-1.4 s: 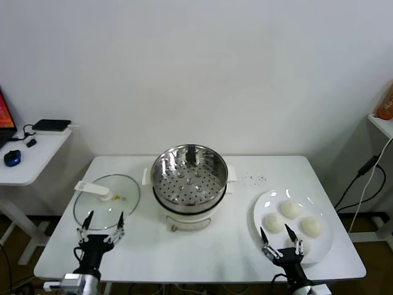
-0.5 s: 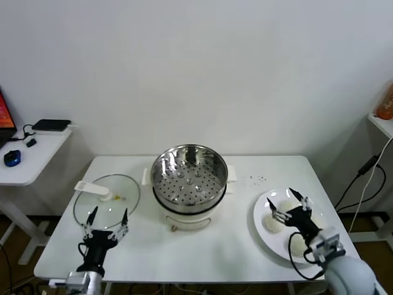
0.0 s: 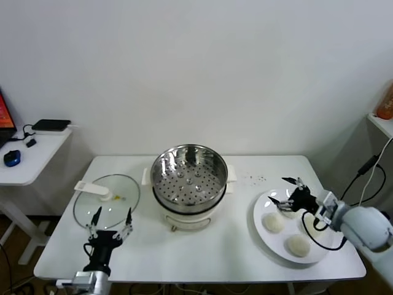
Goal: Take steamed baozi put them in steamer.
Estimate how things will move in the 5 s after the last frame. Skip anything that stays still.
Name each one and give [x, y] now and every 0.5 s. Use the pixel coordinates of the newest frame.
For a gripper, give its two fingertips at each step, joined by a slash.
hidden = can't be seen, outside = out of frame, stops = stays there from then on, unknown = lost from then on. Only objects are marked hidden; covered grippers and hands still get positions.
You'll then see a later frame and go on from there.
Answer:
white steamed baozi: [290, 209] [290, 209] [290, 209] [289, 209] [288, 209] [288, 209] [288, 209] [289, 198] [270, 168] [234, 139] [199, 143]
robot's left gripper: [100, 203]/[128, 204] [101, 204]/[129, 204] [101, 202]/[129, 204] [101, 201]/[129, 204] [99, 204]/[127, 206] [99, 206]/[127, 208] [98, 207]/[127, 209] [97, 208]/[126, 209] [95, 207]/[124, 209] [93, 206]/[123, 207] [89, 206]/[119, 207]
robot's right gripper: [283, 176]/[270, 195] [278, 179]/[275, 201] [292, 188]/[297, 209] [292, 188]/[298, 208] [288, 194]/[295, 214] [287, 198]/[294, 217] [288, 201]/[294, 216] [287, 191]/[294, 206] [264, 158]/[275, 173] [221, 130]/[236, 142] [189, 139]/[205, 147]

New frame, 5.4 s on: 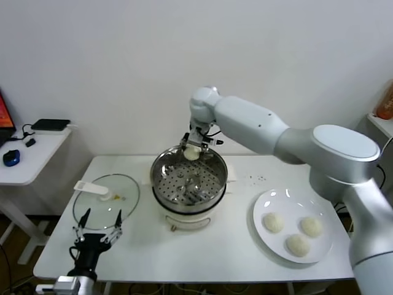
white steamed baozi: [192, 152] [191, 161] stops
robot's right gripper: [186, 150]/[202, 155] [185, 158]/[201, 163] [182, 160]/[202, 165] [189, 154]/[210, 160] [227, 139]/[246, 154] [269, 166]/[279, 187] [277, 195]/[284, 216] [276, 205]/[281, 226] [272, 210]/[277, 232] stops

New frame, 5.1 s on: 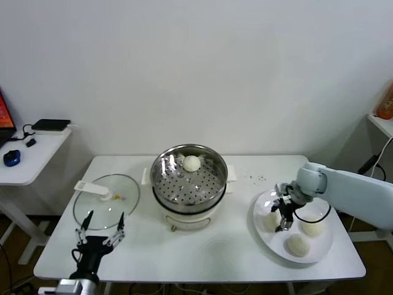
white steamed baozi: [274, 221] [251, 191] [228, 160] [202, 156] [175, 168] [170, 173] [170, 176] stops
robot's right gripper: [273, 212]/[278, 230] [266, 183]/[270, 200] [240, 145]/[243, 163] [192, 144]/[196, 161] [171, 160]/[175, 176] [170, 167]/[173, 183] [171, 167]/[174, 186] [186, 153]/[191, 172] [241, 145]/[253, 165] [293, 181]/[306, 203] [306, 215]/[318, 239]

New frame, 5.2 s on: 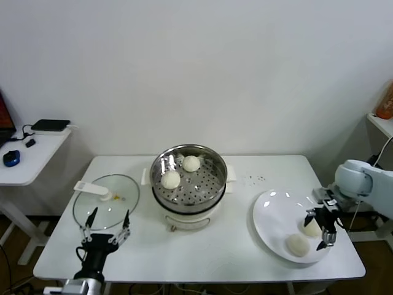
white steamed baozi: [298, 245] [298, 245] [298, 245] [298, 245] [296, 239] [281, 210] [251, 175] [215, 164] [194, 175] [191, 189] [189, 195]
robot's right gripper: [307, 224]/[319, 248] [301, 230]/[312, 253] [296, 232]/[307, 255] [294, 232]/[304, 253] [294, 231]/[303, 250] [280, 204]/[291, 222] [251, 165]/[267, 181] [210, 153]/[228, 165] [186, 168]/[204, 175] [186, 183]/[204, 187] [183, 190]/[201, 194]

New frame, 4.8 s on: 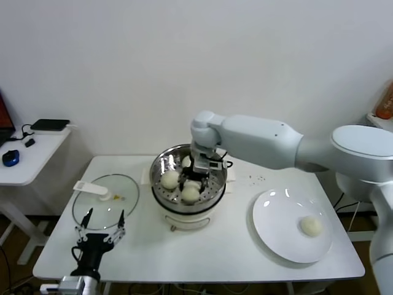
robot's left gripper: [91, 205]/[121, 207] [91, 206]/[122, 207] [91, 206]/[122, 207] [94, 205]/[124, 206] [99, 202]/[129, 205] [103, 204]/[133, 206] [109, 204]/[138, 207] [107, 207]/[136, 209] stops
robot's right gripper: [184, 188]/[202, 192] [180, 192]/[198, 196] [177, 188]/[201, 193] [197, 157]/[220, 166] [262, 145]/[279, 164] [314, 178]/[324, 200] [326, 210]/[333, 233] [318, 212]/[324, 234] [310, 211]/[316, 233] [310, 214]/[316, 236] [310, 216]/[314, 235]

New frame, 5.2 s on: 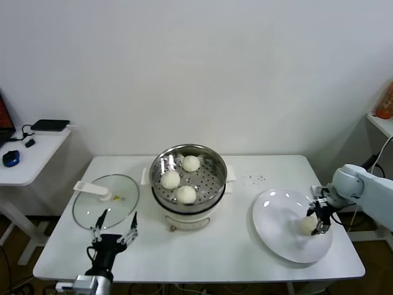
white steamed baozi: [311, 225] [286, 191] [260, 157] [214, 149] [207, 164] [208, 175] [208, 179] stops
robot's left gripper: [105, 206]/[134, 208] [105, 206]/[134, 208] [105, 204]/[134, 206] [100, 204]/[130, 206] [96, 205]/[126, 207] [95, 206]/[125, 207] [96, 206]/[126, 208] [96, 206]/[126, 208] [98, 205]/[128, 207] [101, 204]/[131, 206] [106, 205]/[136, 207]
robot's right gripper: [309, 216]/[314, 234] [301, 198]/[306, 216] [268, 154]/[272, 170] [220, 137]/[223, 153] [206, 152]/[209, 168] [207, 165]/[211, 181] [209, 171]/[213, 186] [207, 166]/[212, 185] [207, 157]/[210, 176] [221, 142]/[219, 163] [246, 133]/[236, 154]

